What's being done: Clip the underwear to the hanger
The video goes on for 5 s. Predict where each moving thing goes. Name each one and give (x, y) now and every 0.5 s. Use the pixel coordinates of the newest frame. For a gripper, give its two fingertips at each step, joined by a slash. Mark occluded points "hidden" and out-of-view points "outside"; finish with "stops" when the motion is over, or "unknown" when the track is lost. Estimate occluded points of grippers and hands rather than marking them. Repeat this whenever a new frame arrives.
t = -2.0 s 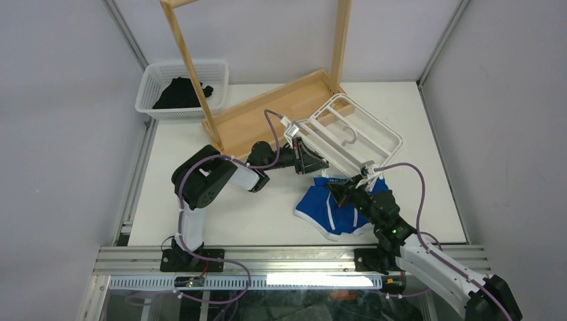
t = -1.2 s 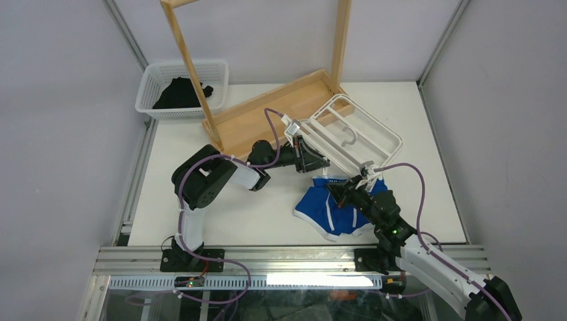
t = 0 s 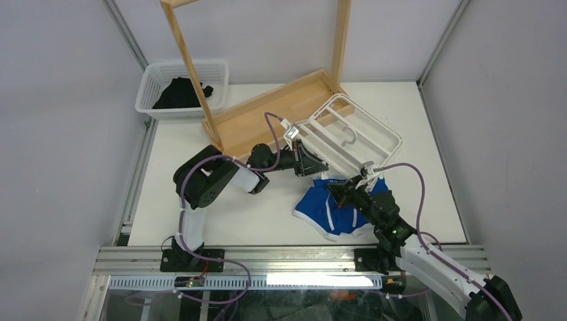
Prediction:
robot's left gripper: (328, 165)/(329, 167) (328, 166)/(329, 167) (328, 166)/(329, 167) (329, 168)/(329, 170) (329, 168)/(329, 170) (328, 169)/(329, 174) (326, 169)/(328, 177) (316, 172)/(321, 179) (301, 170)/(312, 176) (281, 167)/(298, 168) (273, 165)/(290, 166)
robot's right gripper: (326, 184)/(326, 184) (326, 184)/(326, 184) (326, 184)/(326, 184) (327, 182)/(327, 182) (328, 182)/(328, 182) (328, 182)/(328, 182) (326, 184)/(329, 183) (325, 180)/(332, 178) (345, 158)/(357, 158) (354, 141)/(366, 142) (350, 125)/(357, 125)

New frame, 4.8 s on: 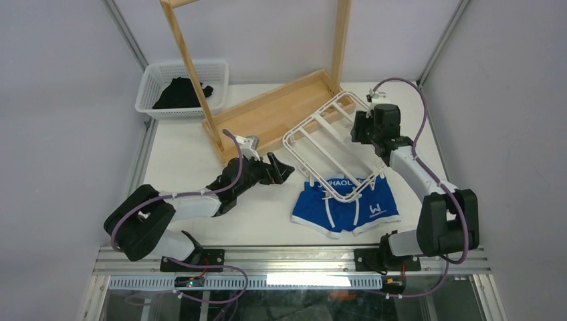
white clip hanger: (344, 146) (344, 143) (343, 132) (340, 116) (330, 128) (321, 138) (319, 134) (319, 135) (317, 137) stops
blue underwear: (346, 206) (346, 205) (345, 197) (339, 178) (339, 194) (346, 199) (346, 193) (345, 191) (350, 185) (356, 177) (353, 183)
robot's left gripper: (276, 167)/(293, 168) (271, 163)/(288, 165) (278, 133)/(297, 143) (280, 104)/(299, 120) (311, 104)/(320, 125) (324, 106)/(328, 124) (328, 111)/(330, 121) (331, 115)/(331, 116) (327, 116)/(328, 118) stops
robot's right gripper: (352, 132)/(364, 132) (348, 122)/(349, 122) (355, 97)/(356, 97) (352, 94)/(353, 94) (340, 105)/(341, 105) (331, 115)/(332, 114) (328, 113)/(329, 112) (327, 111)/(328, 110) (336, 132)/(352, 116) (327, 131)/(339, 119) (319, 135)/(327, 121)

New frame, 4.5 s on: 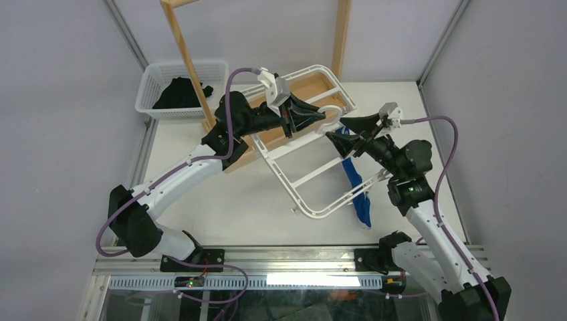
white clip hanger: (315, 140) (314, 141) (314, 141) (318, 140) (348, 139) (378, 139) (382, 142) (376, 141) (370, 127) (355, 109) (326, 84)
blue underwear: (356, 177) (353, 183) (350, 189) (349, 193) (366, 204) (384, 214) (388, 217) (384, 214) (380, 201) (374, 185) (347, 159)
wooden rack: (268, 92) (268, 92) (268, 92) (268, 92) (268, 92) (268, 92) (268, 92) (269, 93) (274, 101) (280, 111) (281, 113)
robot's left gripper: (325, 112)/(326, 114) (326, 115)/(326, 117) (326, 116)/(327, 117) (321, 105)/(325, 115) (269, 70)/(283, 82) (287, 108)/(301, 115) (298, 121)/(309, 128) (303, 133)/(308, 138) (307, 149)/(309, 151) (301, 160)/(310, 170) (278, 168)/(291, 176)
robot's right gripper: (327, 131)/(339, 119) (319, 135)/(327, 121) (314, 130)/(318, 122) (316, 126)/(316, 125) (371, 125)/(373, 125) (393, 122)/(395, 122) (383, 128)/(385, 127) (375, 128)/(377, 127) (374, 111)/(376, 110) (360, 94)/(362, 93) (321, 68)/(323, 67)

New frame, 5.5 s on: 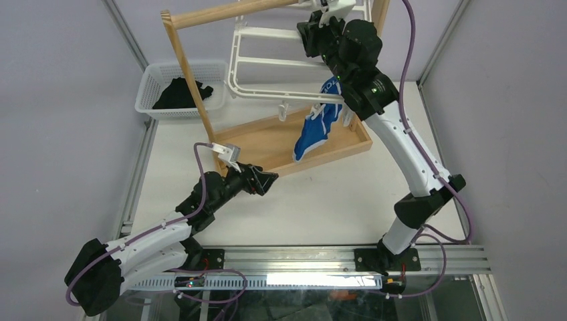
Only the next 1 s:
white clip hanger: (299, 47) (297, 29) (294, 37)
blue underwear: (319, 120) (318, 106) (308, 103)
robot's right gripper: (302, 23)/(304, 22) (298, 6)/(300, 5) (286, 17)/(309, 8)

